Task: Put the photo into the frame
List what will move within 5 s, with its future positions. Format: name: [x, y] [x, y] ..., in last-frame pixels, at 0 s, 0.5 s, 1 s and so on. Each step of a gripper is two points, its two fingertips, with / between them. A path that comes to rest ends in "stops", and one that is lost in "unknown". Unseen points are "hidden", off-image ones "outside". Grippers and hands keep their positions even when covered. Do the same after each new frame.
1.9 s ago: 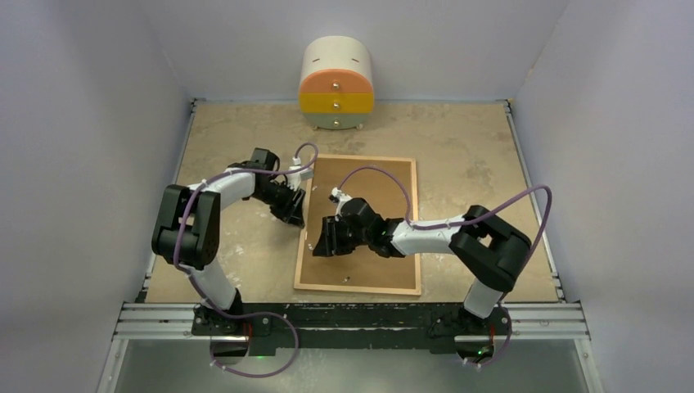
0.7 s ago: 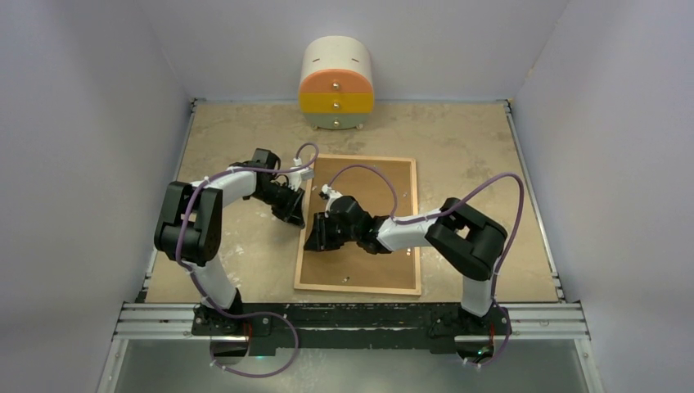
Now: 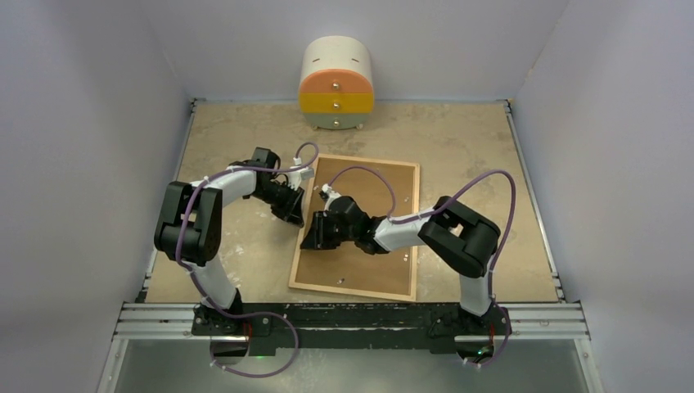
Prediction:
robot's left gripper: [302, 222]/[304, 224] [302, 222]/[303, 224] [302, 223]/[303, 224] [302, 223]/[303, 224] [302, 223]/[303, 224] [302, 223]/[303, 224] [303, 222]/[304, 222] [302, 220]/[303, 221] [292, 220]/[296, 227] [289, 233]/[291, 241] [299, 241]/[300, 250]
robot's right gripper: [301, 246]/[306, 246] [309, 244]/[315, 244] [303, 252]/[310, 253] [300, 247]/[306, 248] [301, 245]/[305, 246] [301, 245]/[305, 245] [300, 242]/[303, 243] [304, 239]/[307, 239] [317, 246]/[322, 246] [389, 194]/[408, 208] [353, 178]/[369, 186]

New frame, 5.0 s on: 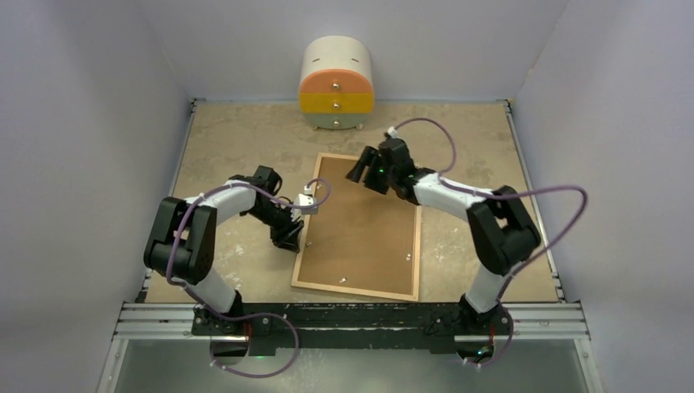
robot's left gripper: [300, 241]/[300, 250] [298, 206]/[302, 213] [305, 209]/[309, 215] [306, 211]/[309, 216] [307, 213]/[309, 217] [306, 213]/[309, 217] [306, 213]/[309, 217] [306, 214]/[309, 217] [307, 214]/[309, 217] [305, 214]/[308, 218] [296, 221]/[299, 229]
robot's right gripper: [348, 177]/[364, 184] [313, 188]/[323, 192] [312, 187]/[321, 190] [311, 186]/[319, 189] [310, 184]/[318, 187] [309, 185]/[317, 188] [312, 186]/[320, 188] [313, 186]/[320, 188] [313, 184]/[319, 186] [316, 178]/[330, 184] [406, 163]/[427, 179]

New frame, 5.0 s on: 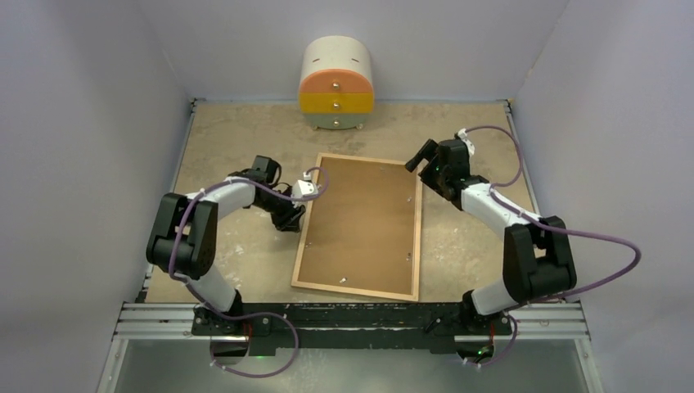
wooden picture frame: [363, 224] [359, 218] [355, 213] [347, 210] [347, 210] [347, 212] [350, 217] [354, 222] stops
robot's left gripper: [297, 221]/[299, 230] [301, 225]/[301, 234] [303, 244]/[302, 259] [296, 189]/[300, 211] [259, 168]/[270, 180] [265, 177]/[273, 189] [273, 220]/[273, 235] [266, 226]/[269, 239] [278, 213]/[282, 216] stops
robot's right gripper: [407, 165]/[429, 181] [397, 171]/[419, 185] [348, 146]/[372, 155] [318, 182]/[345, 184] [389, 197]/[415, 208] [396, 231]/[419, 245] [402, 197]/[425, 212] [410, 168]/[432, 182] [328, 201]/[348, 208] [291, 210]/[306, 216] [285, 210]/[298, 216]

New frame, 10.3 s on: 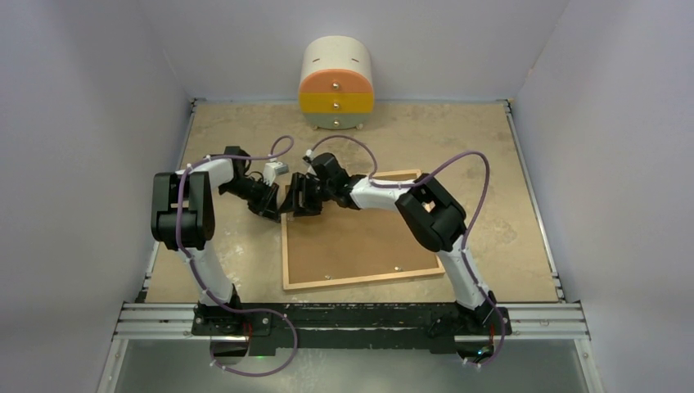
wooden picture frame: [358, 227] [358, 227] [358, 227] [355, 218] [352, 210] [351, 207] [350, 206] [356, 215] stops
robot's left gripper: [279, 218]/[280, 219] [270, 228]/[274, 234] [280, 242]/[282, 250] [291, 262]/[291, 271] [299, 245]/[296, 268] [265, 176]/[274, 195] [261, 185]/[271, 196] [284, 212]/[289, 227] [280, 222]/[285, 236] [288, 228]/[291, 233] [289, 229]/[291, 232]
robot's right gripper: [282, 209]/[295, 212] [384, 149]/[406, 164] [407, 184]/[430, 199] [376, 150]/[399, 161] [382, 150]/[406, 163] [403, 195]/[427, 210] [395, 213]/[416, 230] [394, 195]/[417, 211] [394, 175]/[417, 189] [329, 206]/[349, 212] [302, 226]/[314, 230]

